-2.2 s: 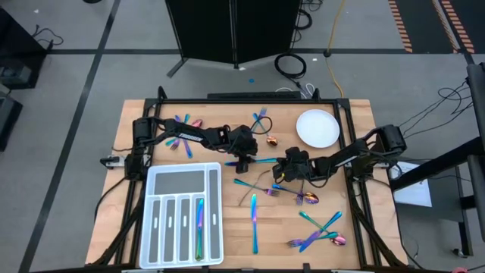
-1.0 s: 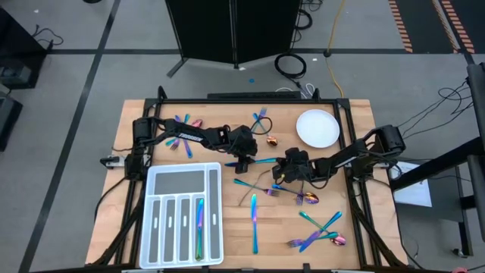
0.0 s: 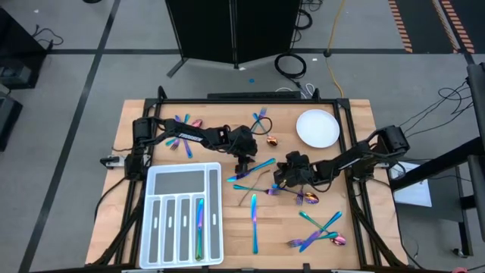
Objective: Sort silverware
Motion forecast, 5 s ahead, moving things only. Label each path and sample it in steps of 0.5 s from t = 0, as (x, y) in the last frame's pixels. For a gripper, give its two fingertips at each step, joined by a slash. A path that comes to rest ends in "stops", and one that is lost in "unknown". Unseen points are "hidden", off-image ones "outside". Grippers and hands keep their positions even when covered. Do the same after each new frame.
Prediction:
robot's left gripper: (255, 156)/(255, 161) (256, 155)/(255, 161) (256, 155)/(256, 161) (256, 156)/(255, 162) (257, 155)/(257, 161) (255, 160)/(256, 166) (254, 165)/(255, 171) (253, 164)/(254, 170) (252, 166)/(253, 171) (252, 168)/(252, 170) (252, 165)/(253, 167)

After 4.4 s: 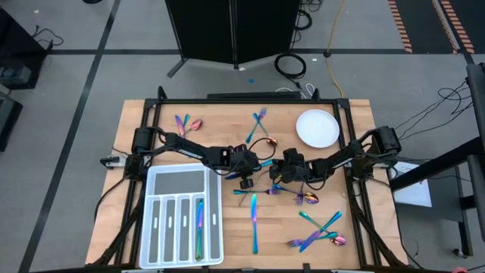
robot's left gripper: (252, 168)/(252, 170) (253, 166)/(253, 168) (253, 164)/(253, 166) (254, 164)/(254, 166) (253, 163)/(253, 166) (252, 160)/(253, 165) (253, 157)/(253, 165) (251, 158)/(252, 165) (250, 160)/(251, 167) stops
robot's right gripper: (276, 163)/(276, 163) (277, 163)/(277, 163) (277, 161)/(277, 161) (276, 158)/(276, 158) (266, 162)/(270, 157) (272, 159)/(272, 159) stops

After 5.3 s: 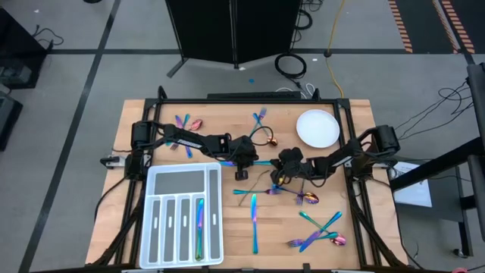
robot's right gripper: (271, 161)/(271, 161) (268, 160)/(268, 160) (260, 160)/(262, 156) (262, 159)/(262, 158) (267, 158)/(267, 158) (270, 159)/(270, 159) stops

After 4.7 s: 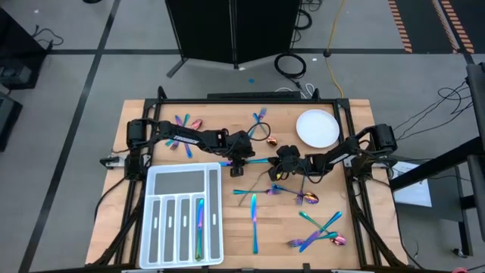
robot's right gripper: (272, 162)/(272, 162) (272, 162)/(272, 162) (271, 162)/(271, 162) (271, 162)/(271, 162) (271, 160)/(271, 160) (268, 158)/(268, 158) (267, 157)/(267, 157) (261, 157)/(261, 157) (261, 157)/(261, 157) (266, 153)/(266, 153) (270, 158)/(270, 158)

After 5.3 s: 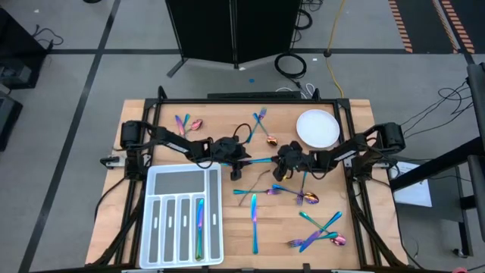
robot's right gripper: (271, 158)/(271, 158) (272, 158)/(272, 158) (272, 159)/(272, 159) (273, 159)/(273, 159) (271, 158)/(271, 158) (267, 156)/(267, 156) (265, 159)/(265, 158) (257, 161)/(258, 158) (259, 163)/(260, 159) (268, 157)/(268, 157) (273, 157)/(273, 157)

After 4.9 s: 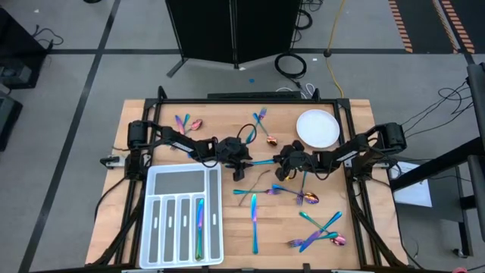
robot's right gripper: (273, 157)/(273, 157) (274, 158)/(274, 158) (276, 159)/(276, 159) (274, 161)/(274, 161) (273, 161)/(273, 161) (269, 159)/(269, 159) (271, 155)/(271, 155) (265, 159)/(265, 159) (262, 161)/(262, 160) (262, 163)/(262, 158) (258, 163)/(259, 157)

